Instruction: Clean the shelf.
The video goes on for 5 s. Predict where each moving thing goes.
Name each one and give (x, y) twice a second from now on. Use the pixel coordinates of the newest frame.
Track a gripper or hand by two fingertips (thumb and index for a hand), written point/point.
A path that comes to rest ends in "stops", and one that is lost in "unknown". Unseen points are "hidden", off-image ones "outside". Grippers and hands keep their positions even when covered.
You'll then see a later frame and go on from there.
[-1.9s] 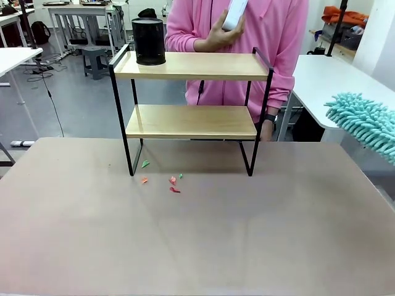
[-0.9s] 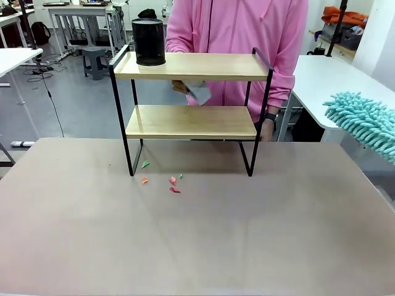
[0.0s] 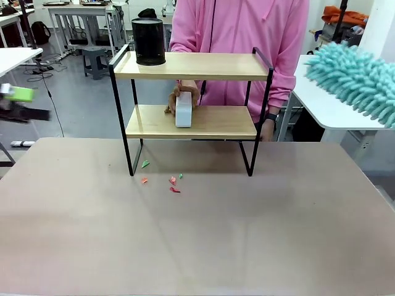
teal microfiber duster: (384, 99) (360, 136) (327, 158) (284, 164) (267, 178) (262, 178) (261, 176) (261, 174) (260, 172) (260, 173) (259, 176)
robot's left gripper: (33, 99)/(50, 116) (84, 114)/(104, 132) (95, 118)/(114, 135) (118, 116)/(136, 135) (144, 130)/(159, 150) (167, 161)/(180, 181) (172, 175)/(186, 194) (177, 183)/(185, 194) (179, 187)/(186, 195) (181, 194)/(184, 196) (179, 195)/(181, 198)
robot's right gripper: outside outside outside (374, 181)/(377, 178) (355, 180)/(358, 177) (351, 176)/(354, 173) (342, 171)/(344, 168) (340, 174)/(342, 171) (339, 174)/(341, 172) (339, 177)/(344, 169) (326, 164)/(339, 143)

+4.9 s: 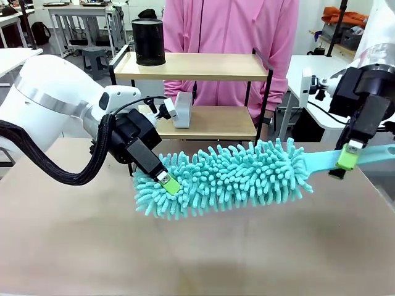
teal microfiber duster: (260, 175) (254, 183) (200, 136) (131, 65) hidden hidden (52, 123) (49, 122) (47, 120) (47, 118) (52, 116)
hand on the left: outside outside outside outside outside outside (123, 116)/(125, 126) (97, 102)/(101, 112) (81, 93)/(86, 101) (83, 93)/(87, 99) (87, 92)/(90, 98)
robot's left gripper: (180, 194)/(183, 197) (173, 199)/(176, 201) (138, 173)/(142, 175) (57, 100)/(65, 103) outside outside (22, 131)/(24, 136) (31, 131)/(32, 137) (28, 130)/(30, 136) (28, 130)/(29, 135) (26, 120)/(33, 148)
robot's right gripper: (333, 174)/(346, 154) (325, 132)/(331, 104) (369, 135)/(382, 101) (353, 136)/(362, 103) stops

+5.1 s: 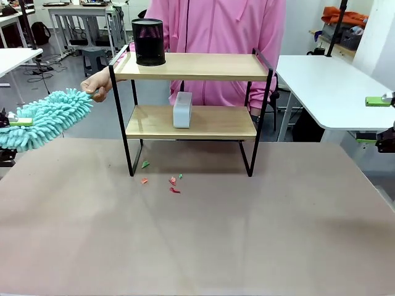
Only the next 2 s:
teal microfiber duster: (53, 116) (71, 54) (153, 35) (182, 36) (181, 35)
hand on the left: (88, 92)/(91, 98) (112, 81)/(116, 89) (152, 82)/(150, 85) (179, 79)/(186, 84) (178, 79)/(186, 84)
robot's left gripper: (28, 120)/(35, 147) (57, 127)/(65, 158) (109, 133)/(112, 164) stops
robot's right gripper: (354, 136)/(364, 102) (345, 139)/(355, 105) (283, 151)/(288, 119) (293, 146)/(301, 114) (293, 146)/(301, 114)

